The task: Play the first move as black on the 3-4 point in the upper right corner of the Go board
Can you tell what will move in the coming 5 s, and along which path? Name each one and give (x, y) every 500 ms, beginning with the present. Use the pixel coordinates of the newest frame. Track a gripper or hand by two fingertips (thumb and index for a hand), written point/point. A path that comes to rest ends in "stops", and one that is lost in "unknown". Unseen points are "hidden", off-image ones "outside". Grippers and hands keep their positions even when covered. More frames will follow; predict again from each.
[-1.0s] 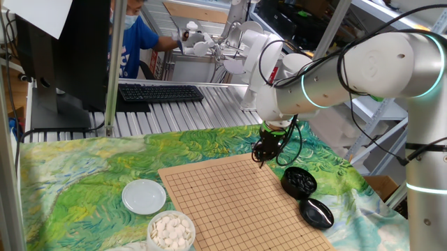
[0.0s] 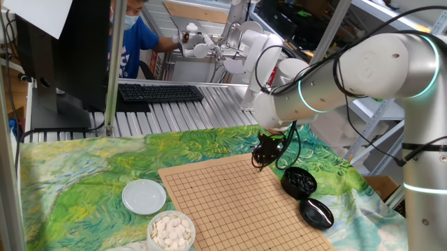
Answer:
human hand: (184, 38)/(188, 35) (184, 38)/(188, 35) (184, 38)/(187, 36) (184, 38)/(187, 36) (184, 38)/(187, 36) (183, 38)/(187, 36) (183, 38)/(187, 36) (183, 38)/(187, 35) (182, 34)/(186, 31) (181, 29)/(185, 27) (181, 27)/(186, 25)
gripper: (260, 167)/(261, 167) (261, 167)/(261, 167) (260, 167)/(261, 167) (260, 168)/(261, 168) (260, 166)/(261, 166) (260, 167)/(261, 167) (260, 167)/(261, 167) (260, 167)/(261, 167) (257, 168)/(262, 168) (251, 163)/(264, 166) (251, 154)/(263, 159)

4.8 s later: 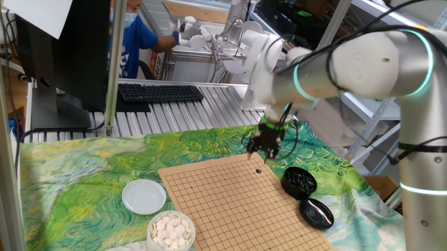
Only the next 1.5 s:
gripper: (249, 157)/(264, 161) (255, 152)/(261, 154) (260, 154)/(260, 154) (266, 159)/(266, 159)

